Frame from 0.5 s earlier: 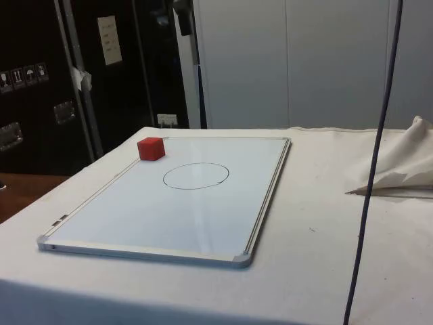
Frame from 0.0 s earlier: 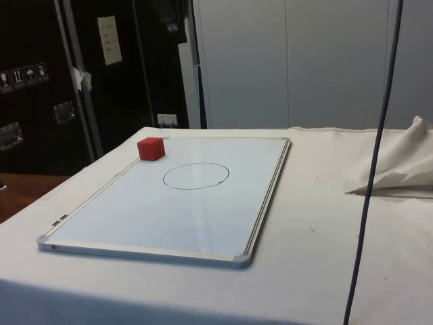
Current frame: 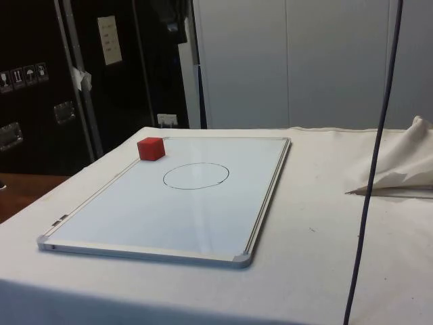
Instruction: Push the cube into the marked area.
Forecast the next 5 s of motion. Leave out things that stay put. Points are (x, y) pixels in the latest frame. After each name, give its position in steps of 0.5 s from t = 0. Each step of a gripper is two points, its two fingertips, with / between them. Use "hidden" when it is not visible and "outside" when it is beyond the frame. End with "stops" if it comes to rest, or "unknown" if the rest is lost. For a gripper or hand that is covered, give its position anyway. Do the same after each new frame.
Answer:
robot gripper: (180, 43)/(183, 42) (174, 45)/(177, 44) (168, 48)/(171, 47) (161, 63)/(164, 63) (157, 81)/(160, 81) (156, 96)/(159, 95) (156, 110)/(158, 109) (157, 125)/(159, 124) (151, 136)/(153, 135) stops

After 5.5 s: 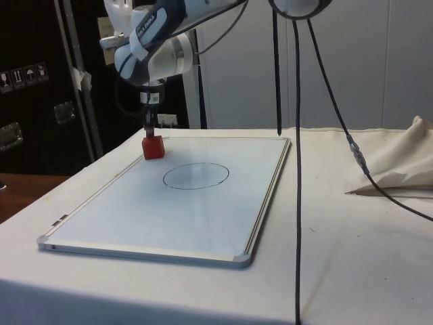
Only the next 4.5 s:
red cube: (153, 148) (154, 148) (157, 149) (159, 152) (163, 154) (171, 156) (181, 160) (186, 165) (189, 168) (189, 168)
robot gripper: (150, 139)/(152, 138) (144, 141)/(146, 140) (148, 143)/(150, 142) (150, 144)/(152, 142) (152, 146)/(154, 145) (161, 148)/(163, 146) (175, 148)/(178, 147) (180, 153)/(183, 152) (184, 156)/(187, 155) (186, 143)/(189, 142)

